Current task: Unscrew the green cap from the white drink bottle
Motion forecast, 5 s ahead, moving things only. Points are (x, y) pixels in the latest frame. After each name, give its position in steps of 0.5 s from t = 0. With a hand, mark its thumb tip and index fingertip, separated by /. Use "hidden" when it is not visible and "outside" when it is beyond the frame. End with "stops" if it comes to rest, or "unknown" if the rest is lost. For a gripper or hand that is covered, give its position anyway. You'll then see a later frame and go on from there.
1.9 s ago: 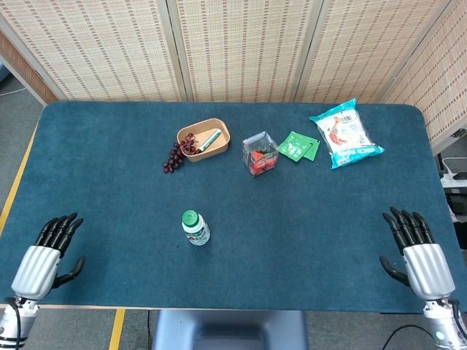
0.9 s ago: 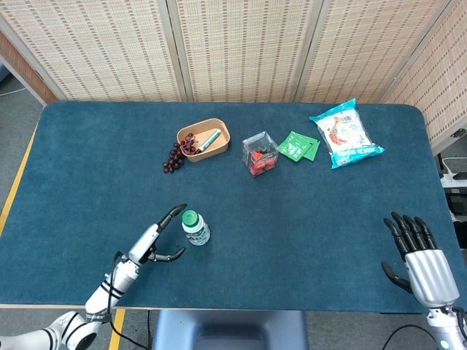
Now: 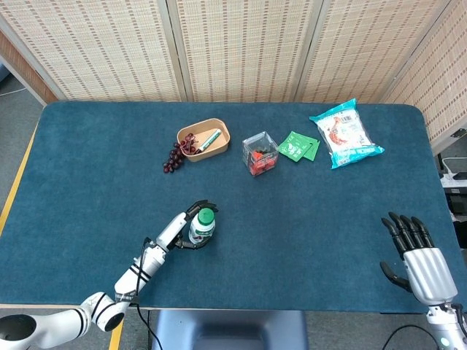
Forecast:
white drink bottle: (201, 228) (200, 232) (202, 237) (198, 232) (202, 238) stops
green bottle cap: (206, 216) (208, 219) (209, 221) (195, 214) (205, 224) (209, 226) (210, 225) (208, 228) stops
left robot hand: (208, 240)/(217, 209) (207, 243)/(211, 211) (209, 247)/(207, 212) (206, 238)/(206, 207) (210, 247)/(211, 214) (212, 249)/(213, 215) (212, 249)/(214, 216) (212, 249)/(213, 216) stops
right robot hand: (381, 262)/(382, 219) (366, 260)/(363, 217) (313, 249)/(295, 208) (284, 245)/(259, 209) (277, 245)/(250, 211) (261, 246)/(234, 214) (246, 246)/(221, 214) (235, 249)/(209, 216) (227, 256)/(198, 223) (227, 258)/(198, 226) (235, 249)/(209, 216)

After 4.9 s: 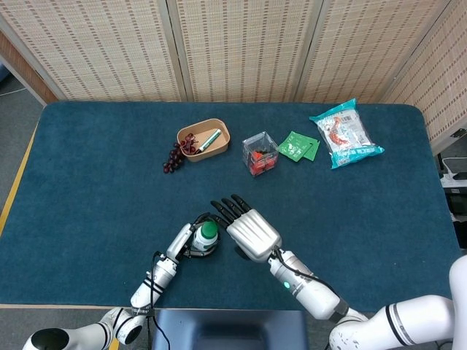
green bottle cap: (209, 230) (209, 230) (211, 232) (211, 232) (215, 230) (245, 224) (275, 240) (266, 269) stops
left robot hand: (215, 247)/(215, 217) (217, 246)/(213, 217) (216, 248)/(213, 219) (216, 249)/(213, 219) (215, 248)/(214, 220) (214, 246)/(218, 222) (213, 246)/(216, 218) (214, 248)/(215, 212) (214, 250)/(218, 208) (212, 249)/(215, 207) (206, 250)/(207, 206)
right robot hand: (236, 249)/(210, 215) (231, 252)/(204, 221) (223, 247)/(202, 218) (219, 244)/(200, 217) (222, 240)/(205, 215) (248, 232)/(236, 213) (281, 240)/(266, 218) (283, 242)/(260, 206) (285, 239)/(262, 202) stops

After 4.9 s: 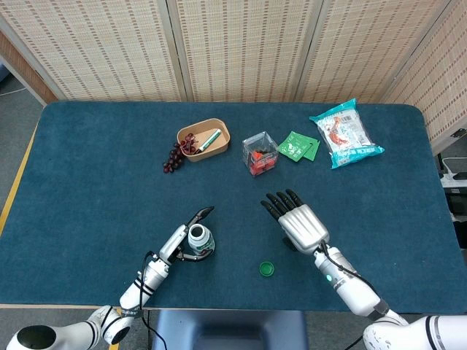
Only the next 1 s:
left robot hand: (212, 251)/(214, 207) (182, 247)/(181, 203) (128, 245)/(125, 204)
right robot hand: (283, 238)/(261, 201) (295, 240)/(274, 201) (360, 254)/(353, 212)

